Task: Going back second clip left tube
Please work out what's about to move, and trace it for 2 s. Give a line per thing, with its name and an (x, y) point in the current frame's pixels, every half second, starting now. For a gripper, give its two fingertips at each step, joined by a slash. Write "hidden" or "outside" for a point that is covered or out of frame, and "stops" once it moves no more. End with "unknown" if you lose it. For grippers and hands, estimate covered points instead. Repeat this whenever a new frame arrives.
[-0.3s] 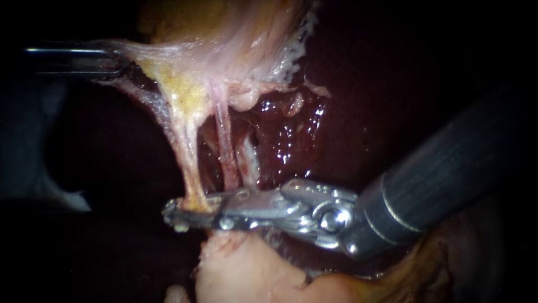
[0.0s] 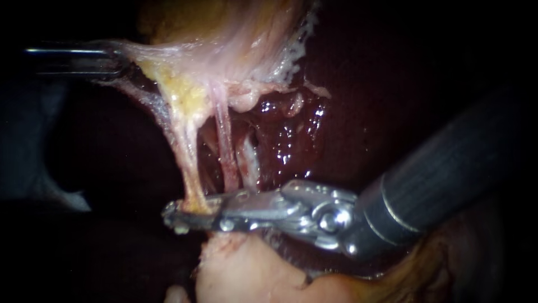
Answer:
right gripper: (169, 206)/(166, 219) (181, 194)/(169, 235) (240, 173)/(231, 219) (298, 152)/(292, 204) (334, 140)/(330, 194)

